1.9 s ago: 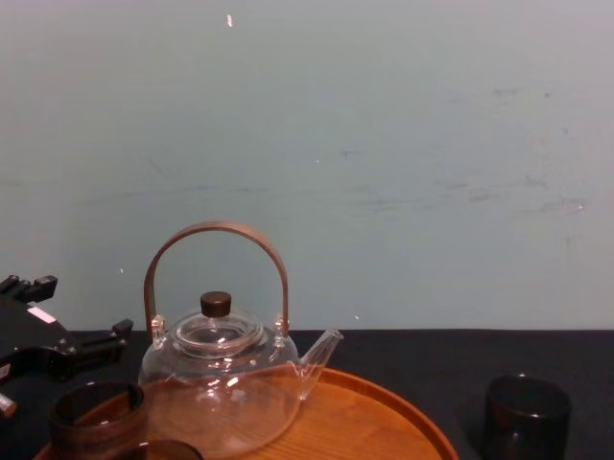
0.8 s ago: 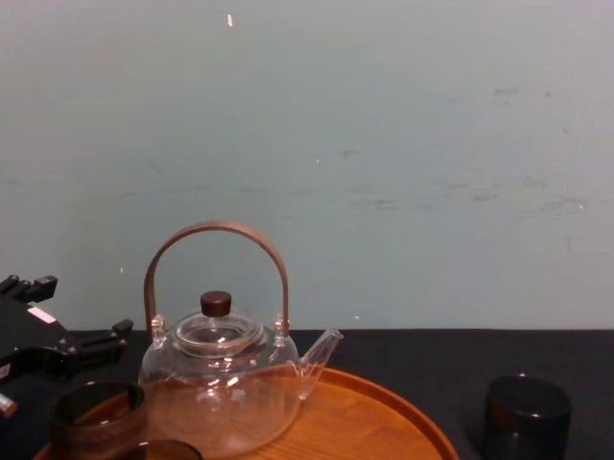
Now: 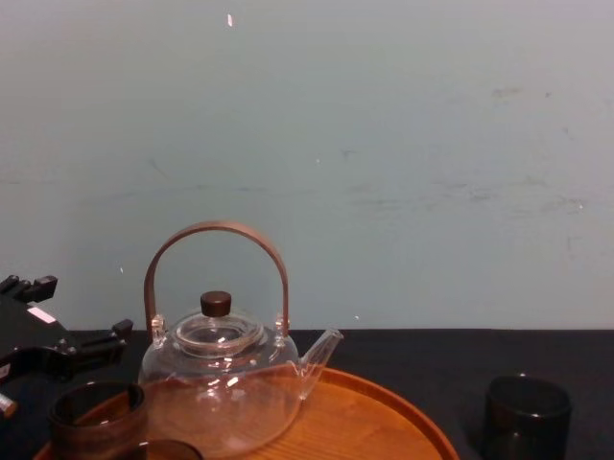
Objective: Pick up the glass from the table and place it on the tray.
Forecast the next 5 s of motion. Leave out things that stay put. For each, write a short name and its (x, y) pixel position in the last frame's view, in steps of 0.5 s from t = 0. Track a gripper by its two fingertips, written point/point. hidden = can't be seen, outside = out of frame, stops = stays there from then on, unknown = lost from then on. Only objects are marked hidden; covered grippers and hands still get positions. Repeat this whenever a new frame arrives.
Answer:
smoky glass cup: hidden (581, 458) (537, 441) (480, 428) (380, 435) (339, 449) (319, 458) (320, 458) (321, 458) hidden hidden
right gripper: outside outside outside (446, 447)/(477, 383) (347, 458)/(380, 391) (306, 458)/(342, 428) (289, 458)/(325, 455) (291, 458)/(328, 458) (291, 458)/(330, 458) (305, 458)/(338, 458) (347, 458)/(365, 455)

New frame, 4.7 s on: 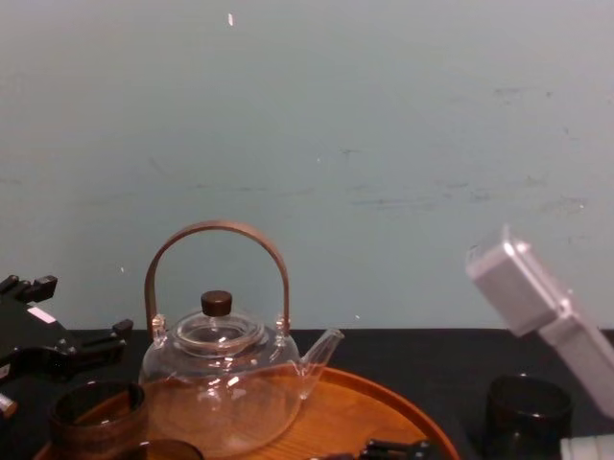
right gripper: (315, 458)/(342, 458) (369, 458)/(380, 451) (452, 458)/(460, 442) (535, 458)/(541, 432) (565, 456)/(582, 424) (560, 450)/(597, 418) (539, 442)/(588, 410) (506, 435)/(553, 404) (490, 432)/(539, 402) stops

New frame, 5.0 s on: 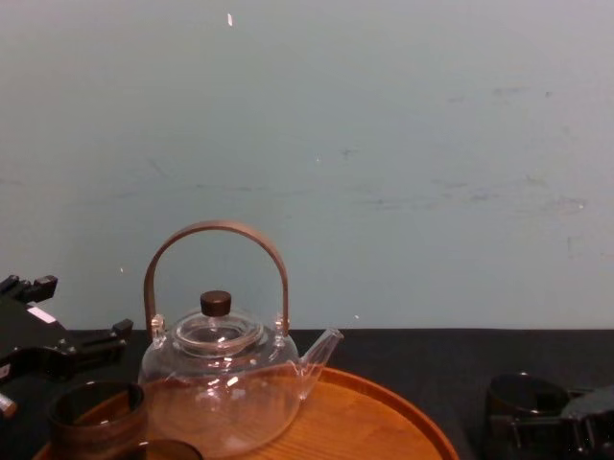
smoky glass cup: (527, 422) (534, 399) (485, 356) (441, 380) (397, 404) (379, 419) (380, 428) (378, 432) stops
right gripper: (492, 429)/(537, 402) (505, 403)/(545, 375) (457, 362)/(491, 330) (413, 389)/(447, 352) (369, 417)/(403, 375) (351, 435)/(386, 391) (350, 447)/(387, 402) (352, 448)/(388, 399) (361, 447)/(395, 398) (410, 445)/(439, 391) (491, 399)/(525, 353)

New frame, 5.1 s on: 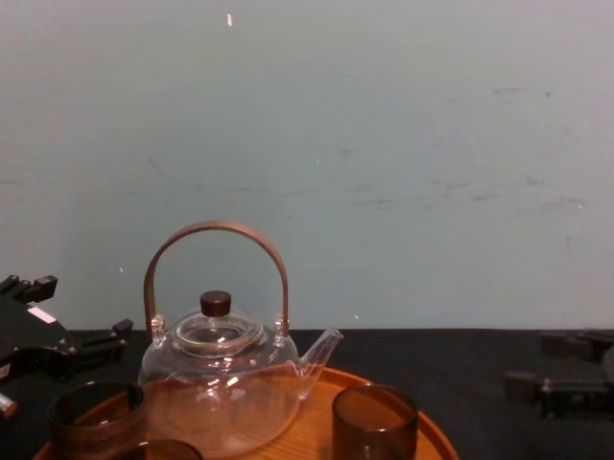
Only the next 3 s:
right gripper: (508, 387)/(543, 344) (579, 334)/(612, 305) (585, 348)/(612, 318) (581, 354)/(612, 325) stops

